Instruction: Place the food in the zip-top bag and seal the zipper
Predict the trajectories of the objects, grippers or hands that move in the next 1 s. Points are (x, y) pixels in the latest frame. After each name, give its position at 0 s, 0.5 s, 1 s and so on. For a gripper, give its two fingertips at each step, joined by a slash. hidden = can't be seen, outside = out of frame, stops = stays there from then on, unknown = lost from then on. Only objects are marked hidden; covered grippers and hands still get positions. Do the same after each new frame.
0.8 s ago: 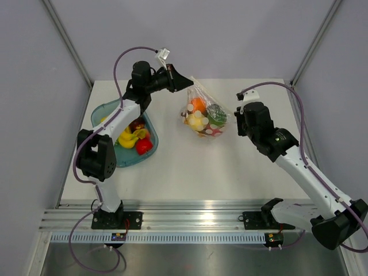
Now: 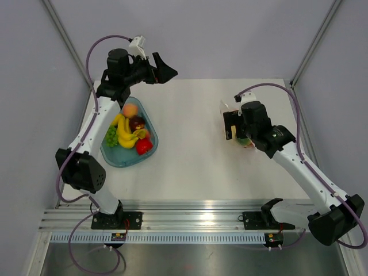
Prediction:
robot's left gripper: (163, 71)/(177, 72) (141, 109)/(159, 108) (128, 114)/(148, 113)
robot's right gripper: (227, 129)/(248, 124) (227, 115)/(249, 114) (236, 114)/(259, 116)

